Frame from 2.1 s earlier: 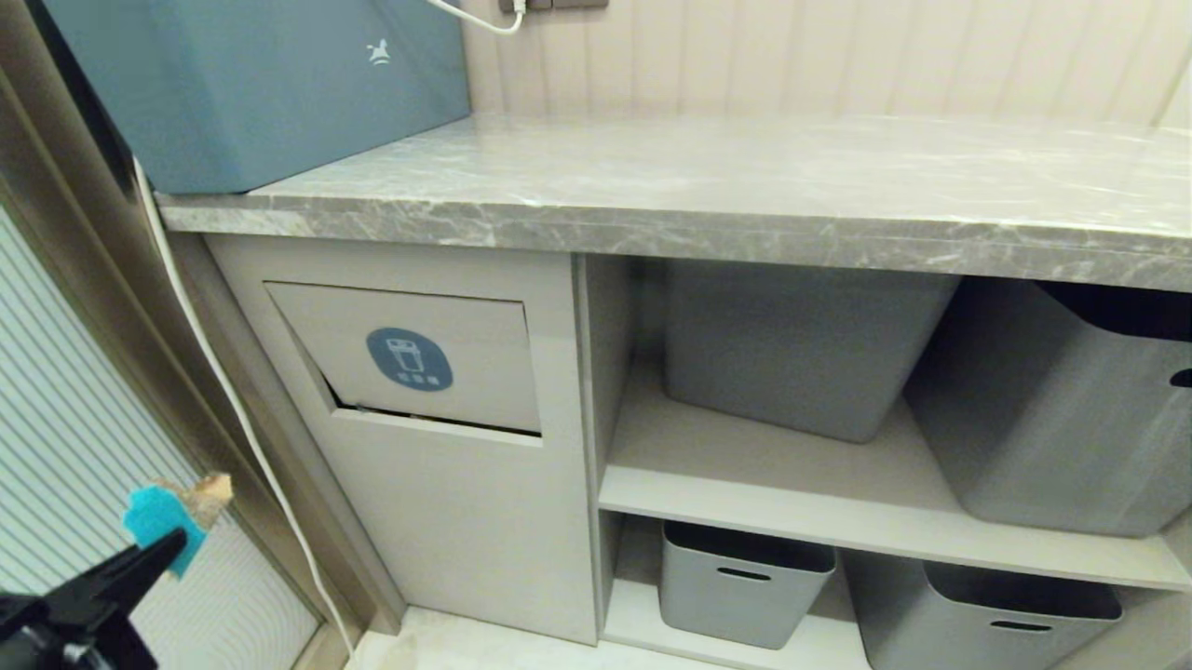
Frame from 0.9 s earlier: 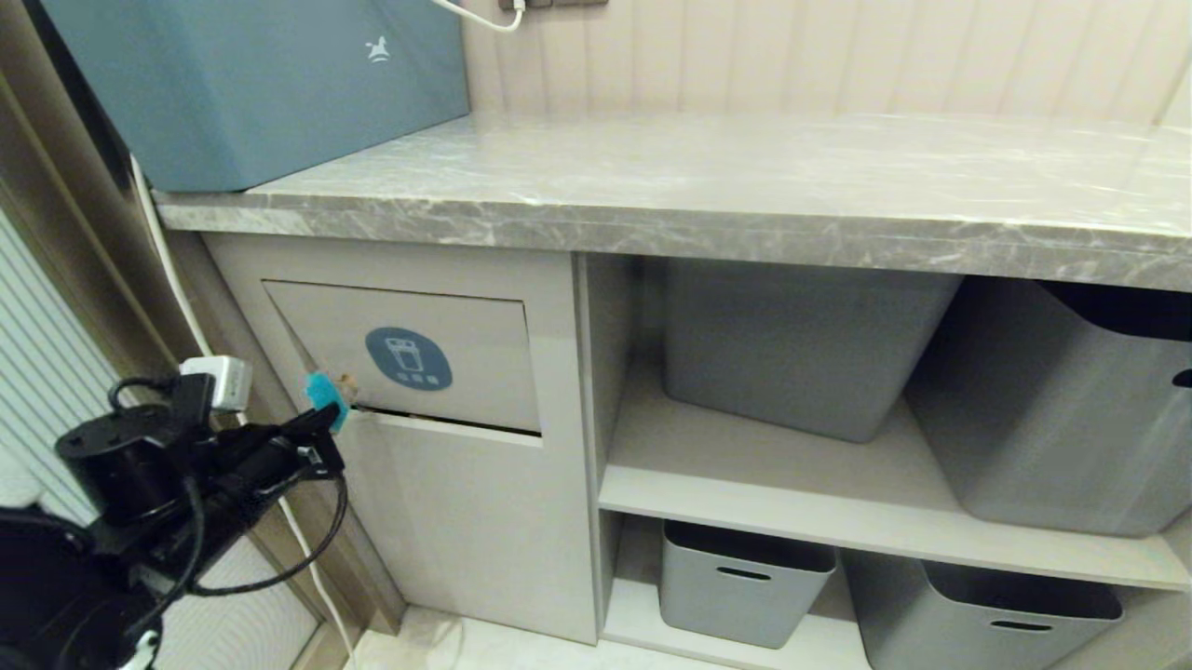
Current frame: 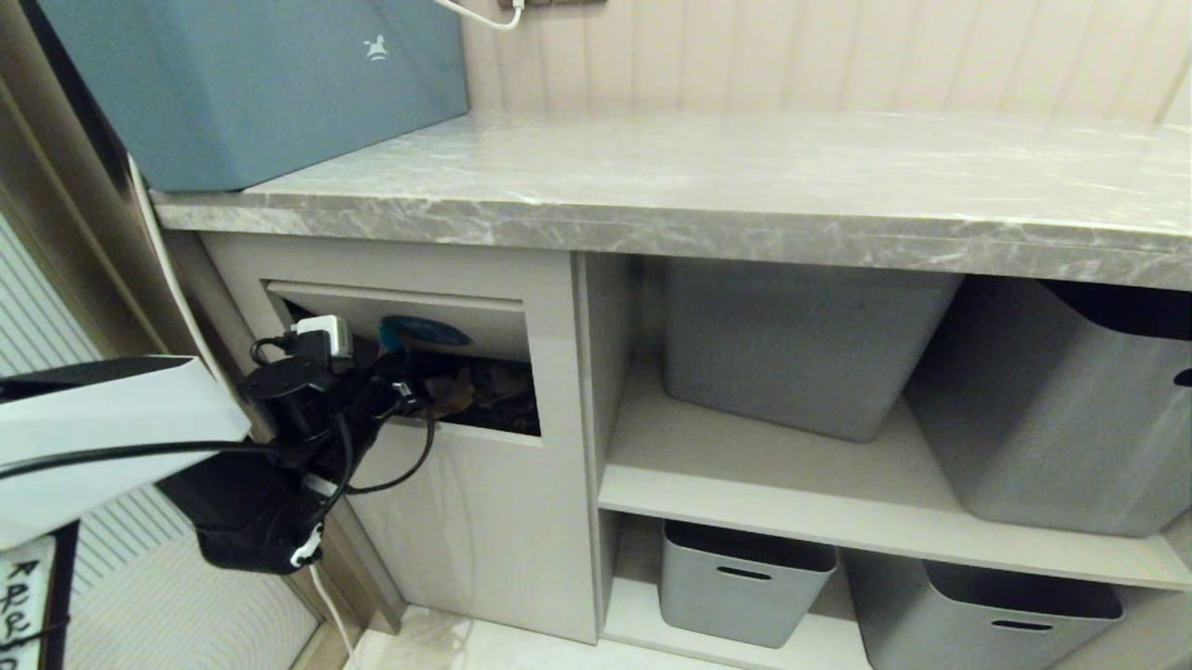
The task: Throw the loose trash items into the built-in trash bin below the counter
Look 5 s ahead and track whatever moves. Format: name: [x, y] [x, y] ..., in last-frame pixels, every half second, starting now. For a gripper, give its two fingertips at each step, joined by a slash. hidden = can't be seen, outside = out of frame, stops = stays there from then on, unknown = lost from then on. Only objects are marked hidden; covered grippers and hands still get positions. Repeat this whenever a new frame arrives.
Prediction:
blue and tan wrapper: [393, 341] [402, 339] [404, 344] hidden hidden hidden hidden [363, 400] stops
trash bin flap with blue logo: [414, 326] [412, 320] [412, 318] [412, 318] [413, 323] [414, 340] [412, 354] stops
robot's left gripper: [398, 345]/[400, 345] [411, 338]/[413, 338] [420, 332]/[421, 332] [412, 333]/[442, 326] [401, 344]/[454, 331] [388, 375]/[460, 359] [257, 396]/[358, 375] [44, 457]/[179, 419] [50, 456]/[174, 407] [217, 456]/[248, 446] [275, 426]/[277, 426]

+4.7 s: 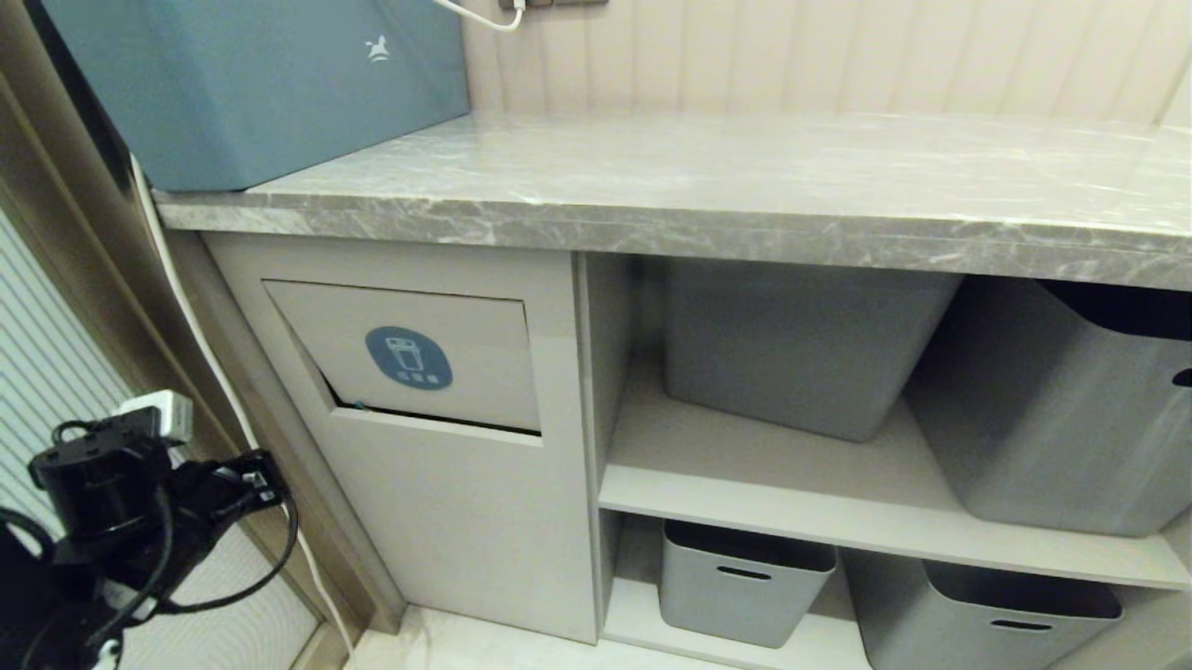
robot's left gripper: [256, 448]/[259, 447] [302, 415]/[304, 414] [327, 413]/[329, 412] [331, 410]/[333, 409] [336, 407]/[338, 407] [342, 403]/[344, 403] [350, 397]/[352, 397] [373, 372]/[374, 372] [374, 394]/[376, 393] [353, 403]/[355, 403] [266, 393]/[269, 393]

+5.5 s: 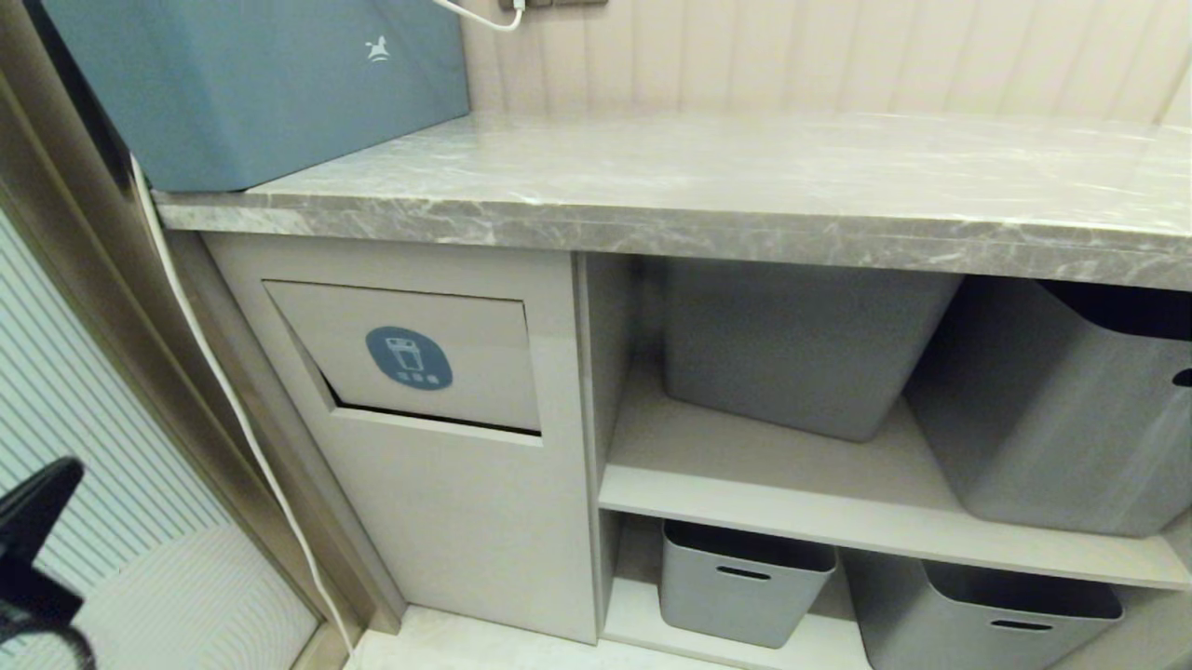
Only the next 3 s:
robot's left gripper: [60, 453]/[64, 452] outside outside outside outside outside outside

